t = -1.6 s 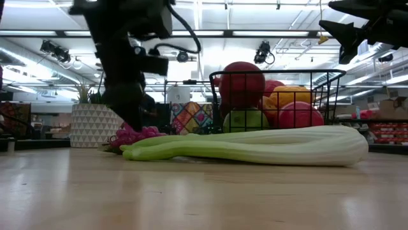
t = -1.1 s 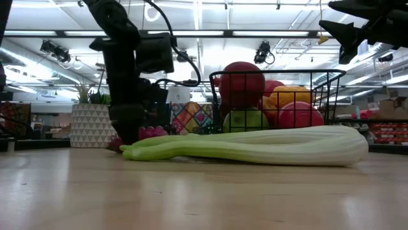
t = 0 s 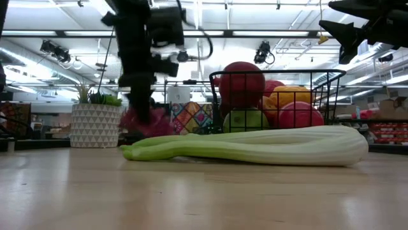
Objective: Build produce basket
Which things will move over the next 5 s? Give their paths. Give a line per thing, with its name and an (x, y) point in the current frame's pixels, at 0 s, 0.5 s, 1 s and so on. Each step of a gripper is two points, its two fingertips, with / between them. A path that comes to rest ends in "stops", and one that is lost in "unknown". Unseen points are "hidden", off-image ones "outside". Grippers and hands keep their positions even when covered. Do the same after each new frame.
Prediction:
purple grape bunch: (147, 123) (173, 91) (198, 59) (224, 27) (237, 17) (251, 17) (264, 32) (264, 50) (266, 65) (267, 80) (269, 91)
robot's left gripper: (147, 124)/(147, 127) (184, 54)/(185, 52) (208, 19)/(206, 22) (222, 13)/(215, 26) outside/(231, 10) outside/(245, 12) (262, 20)/(266, 24) (262, 35)/(262, 38) (268, 51)/(266, 56) (270, 48)/(267, 55) (266, 18)/(256, 20)

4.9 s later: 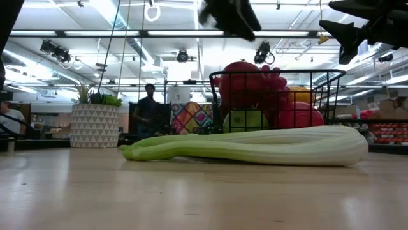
green celery stalk: (252, 146) (252, 146) (252, 146) (252, 146) (251, 145) (254, 140) (257, 84) (249, 33) (245, 5) (250, 12) (252, 27)
robot's left gripper: (262, 29)/(258, 40) (252, 34)/(231, 5) (235, 79)/(215, 63) (231, 112)/(224, 127) (224, 138)/(220, 162) (217, 145)/(215, 150) (233, 34)/(233, 33) (227, 13)/(226, 16) outside outside (237, 52)/(239, 54)

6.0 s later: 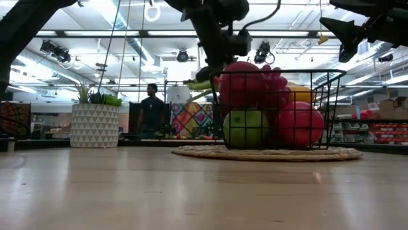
green celery stalk: (247, 88) (254, 91) (256, 100) stops
robot's left gripper: (236, 88)/(234, 91) (241, 88)/(238, 91) (243, 85)/(237, 93) (230, 52)/(227, 58) (188, 57)/(187, 54) (163, 57)/(162, 53) (143, 41)/(137, 32) (107, 40)/(96, 32) (86, 31)/(70, 16) (87, 27)/(72, 9) outside
robot's right gripper: (329, 4)/(320, 20) (329, 4)/(320, 20) (329, 4)/(320, 20) (329, 4)/(320, 20) (329, 4)/(320, 20) (329, 2)/(320, 19) (323, 28)/(316, 42) (323, 28)/(316, 42) (323, 28)/(316, 42) (324, 24)/(316, 38) (324, 24)/(316, 38)

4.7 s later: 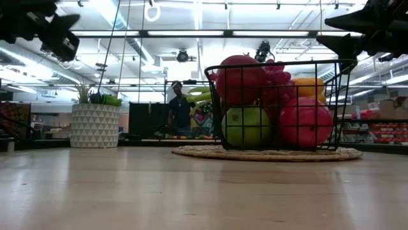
robot's left gripper: (80, 17)/outside outside outside (59, 9)/outside (63, 28)/(35, 15) (61, 21)/(32, 12) (56, 17)/(25, 7) stops

